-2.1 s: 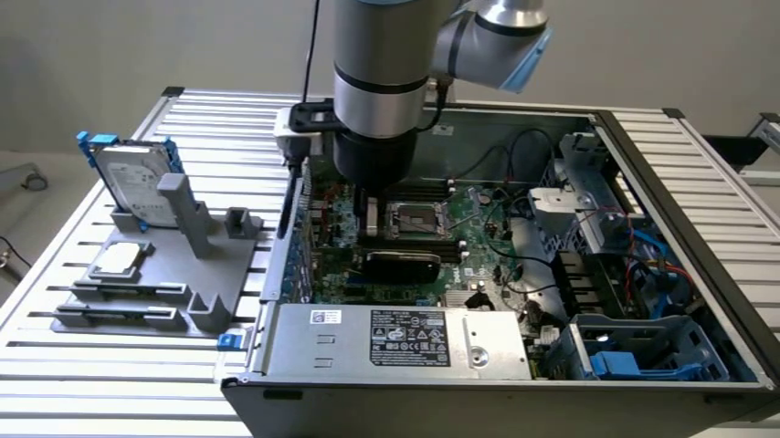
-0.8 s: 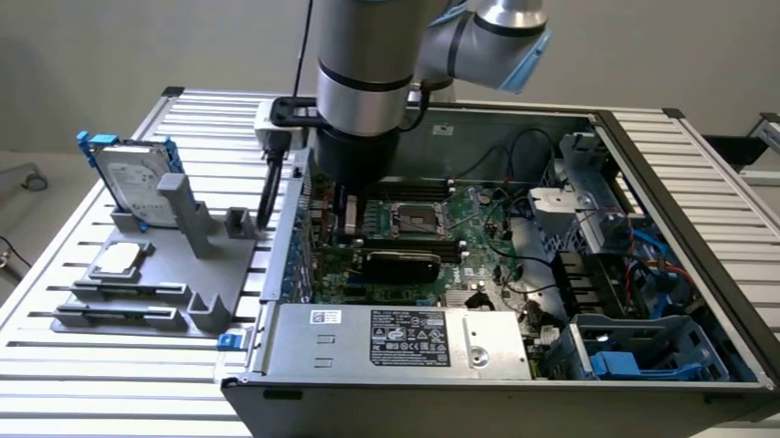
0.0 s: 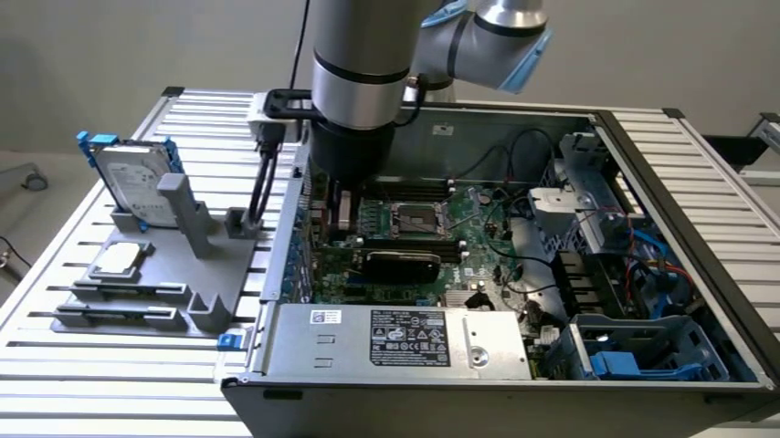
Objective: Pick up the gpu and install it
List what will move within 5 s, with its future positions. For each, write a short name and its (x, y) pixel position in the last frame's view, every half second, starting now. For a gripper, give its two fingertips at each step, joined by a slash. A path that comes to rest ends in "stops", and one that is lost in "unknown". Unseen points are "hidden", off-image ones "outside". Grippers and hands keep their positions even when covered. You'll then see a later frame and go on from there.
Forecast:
gripper: (339, 236)/(339, 236) (337, 234)/(337, 234) (334, 234)/(334, 235) (330, 234)/(330, 235) (326, 234)/(326, 234) (324, 234)/(324, 235) (322, 233)/(322, 234) stops

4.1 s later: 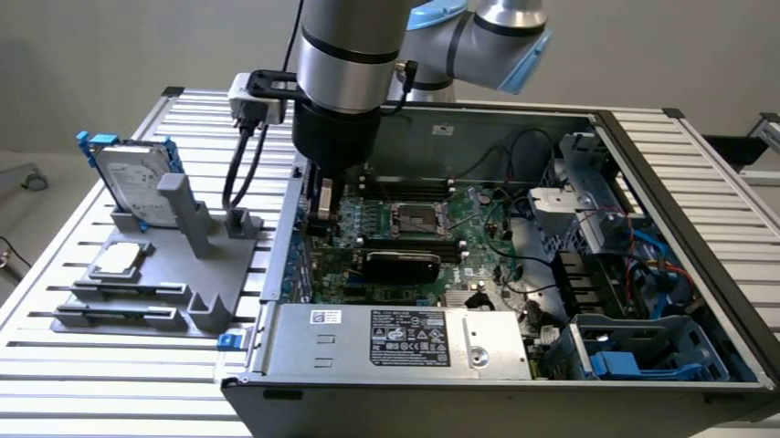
gripper: (318, 232)/(318, 232) (317, 231)/(317, 231) (317, 230)/(316, 231) (315, 231)/(315, 231) (314, 231)/(314, 231) (314, 228)/(314, 229) (316, 225)/(316, 225) (328, 226)/(328, 226) (346, 227)/(346, 227) (365, 227)/(365, 228) (385, 228)/(385, 228)

